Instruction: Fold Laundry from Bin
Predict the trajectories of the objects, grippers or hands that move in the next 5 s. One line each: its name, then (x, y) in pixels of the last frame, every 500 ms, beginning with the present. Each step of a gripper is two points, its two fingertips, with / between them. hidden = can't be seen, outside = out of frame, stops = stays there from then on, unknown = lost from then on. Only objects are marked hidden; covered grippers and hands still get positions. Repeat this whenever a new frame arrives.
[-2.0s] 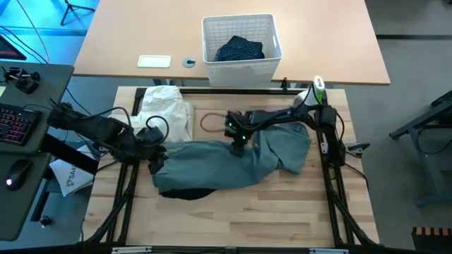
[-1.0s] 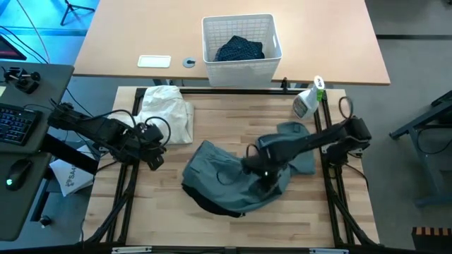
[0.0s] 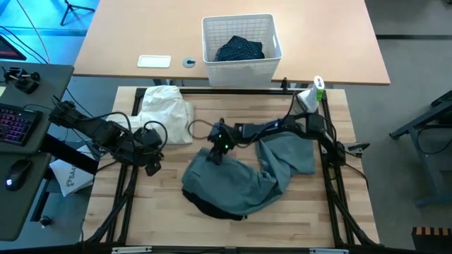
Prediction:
teal trousers: (246, 174) (244, 173) (256, 145) (253, 146) (247, 153) (242, 159) stops
black Puma boxer briefs: (215, 193) (216, 197) (207, 167) (207, 166) (211, 171) (213, 175) stops
robot's left gripper: (161, 150)/(164, 157) (157, 138)/(161, 145) (165, 123)/(167, 132) (162, 123)/(164, 131) (164, 136)/(169, 141) (184, 144)/(189, 145) (190, 142)/(196, 143) (206, 135)/(206, 135) (196, 147)/(196, 148) (178, 138)/(182, 141) (185, 140)/(190, 143)
robot's right gripper: (208, 161)/(211, 154) (209, 147)/(209, 146) (228, 105)/(228, 105) (198, 167)/(198, 167) (207, 189)/(207, 189) (208, 189)/(208, 189) (208, 192)/(208, 192) (214, 180)/(214, 180) (214, 155)/(214, 155) (212, 171)/(212, 171) (211, 180)/(211, 179)

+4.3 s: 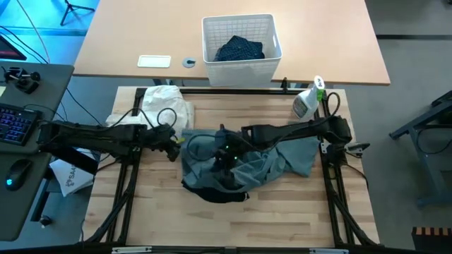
teal trousers: (244, 158) (244, 159) (244, 160) (244, 162) (244, 162) (244, 162) (243, 164) (242, 168) (244, 166) (242, 169) (240, 170)
black Puma boxer briefs: (214, 176) (214, 177) (214, 177) (214, 178) (216, 178) (216, 179) (216, 184) (216, 190) (216, 190) (217, 194) (218, 195)
robot's left gripper: (178, 145)/(180, 147) (178, 139)/(183, 142) (188, 137)/(192, 142) (194, 167)/(190, 176) (203, 178)/(199, 185) (204, 178)/(204, 180) (188, 192)/(188, 193) (180, 183)/(179, 187) (193, 188)/(192, 191) (181, 186)/(181, 186) (161, 170)/(161, 171)
robot's right gripper: (212, 170)/(212, 169) (211, 173)/(211, 172) (217, 193)/(217, 193) (225, 201)/(225, 200) (221, 199)/(220, 198) (217, 198)/(217, 197) (207, 180)/(207, 179) (212, 193)/(212, 192) (206, 184)/(206, 183) (206, 182)/(206, 182) (188, 174)/(188, 173)

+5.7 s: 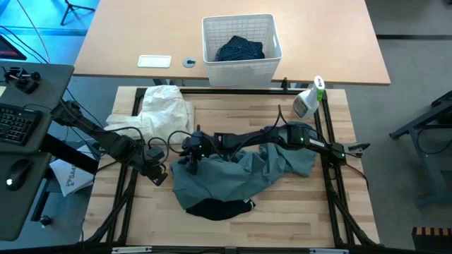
black Puma boxer briefs: (218, 195) (218, 195) (218, 195) (218, 195) (218, 195) (217, 195) (217, 195) (213, 195) (206, 195) stops
robot's left gripper: (159, 175)/(161, 177) (172, 165)/(173, 166) (168, 160)/(173, 164) (173, 162)/(178, 165) (176, 167)/(176, 167) (158, 153)/(158, 153) (172, 162)/(172, 162) (171, 169)/(171, 169) (154, 134)/(154, 134) (172, 136)/(172, 136) (176, 138)/(176, 138)
robot's right gripper: (178, 162)/(180, 156) (187, 154)/(190, 146) (240, 141)/(243, 135) (257, 141)/(260, 138) (272, 147)/(275, 143) (272, 149)/(276, 141) (280, 154)/(285, 150) (287, 159)/(287, 159) (291, 169)/(291, 169) (289, 157)/(292, 155) (265, 165)/(268, 160)

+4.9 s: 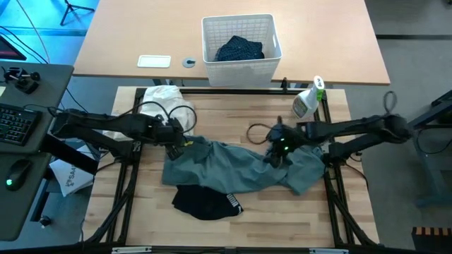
teal trousers: (242, 167) (242, 166) (242, 165) (243, 164) (243, 164) (243, 164) (246, 164) (251, 165) (255, 166) stops
robot's left gripper: (176, 138)/(176, 138) (178, 132)/(178, 132) (166, 144)/(166, 145) (164, 142)/(167, 145) (153, 151)/(159, 153) (161, 153)/(171, 153) (173, 152)/(178, 154) (189, 147)/(189, 147) (203, 141)/(203, 141) (209, 141)/(208, 141) (207, 148)/(207, 149)
robot's right gripper: (264, 160)/(267, 155) (299, 160)/(301, 157) (300, 158)/(303, 155) (301, 156)/(304, 152) (276, 149)/(283, 142) (264, 150)/(270, 142) (262, 152)/(267, 143) (247, 143)/(248, 133) (229, 140)/(229, 128) (221, 151)/(219, 137) (215, 148)/(215, 147)

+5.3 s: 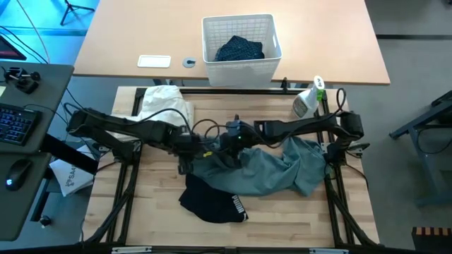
teal trousers: (257, 166) (255, 164) (255, 165) (255, 166) (255, 165) (255, 165) (255, 165) (256, 165) (257, 148) (256, 121) (255, 116)
white folded garment: (160, 118) (160, 118) (165, 120) stops
robot's left gripper: (193, 150)/(193, 157) (184, 146)/(190, 149) (194, 142)/(199, 144) (204, 141)/(204, 141) (208, 142)/(208, 142) (208, 148)/(208, 148) (208, 150)/(208, 150) (209, 152)/(209, 152) (185, 133)/(186, 138) (201, 105)/(202, 111) (208, 103)/(212, 121)
robot's right gripper: (218, 152)/(218, 151) (220, 158)/(220, 158) (223, 158)/(223, 158) (224, 154)/(224, 154) (218, 145)/(218, 144) (217, 141)/(216, 136) (216, 143)/(214, 129) (214, 145)/(213, 142) (227, 117)/(227, 117) (256, 85)/(256, 84) (265, 77)/(265, 77)

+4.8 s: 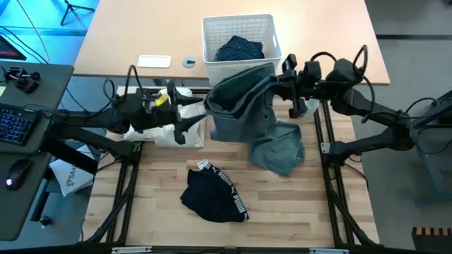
teal trousers: (254, 116) (256, 115) (249, 115) (248, 118) (249, 122) (250, 126) (250, 126) (249, 120) (252, 130) (254, 140) (257, 150)
robot's left gripper: (205, 100)/(208, 114) (219, 102)/(225, 120) (207, 82)/(219, 99) (193, 78)/(205, 90) (196, 99)/(202, 117) (212, 104)/(218, 121) (219, 102)/(225, 118) (215, 95)/(216, 97) (228, 117)/(227, 120) (218, 23)/(218, 25) (204, 103)/(202, 106)
robot's right gripper: (264, 80)/(264, 80) (263, 76)/(263, 76) (262, 80)/(262, 79) (259, 90)/(259, 90) (259, 92)/(258, 91) (258, 92)/(258, 92) (258, 93)/(258, 93) (277, 88)/(276, 88) (346, 148)/(345, 147) (304, 33)/(304, 33) (335, 152)/(334, 151)

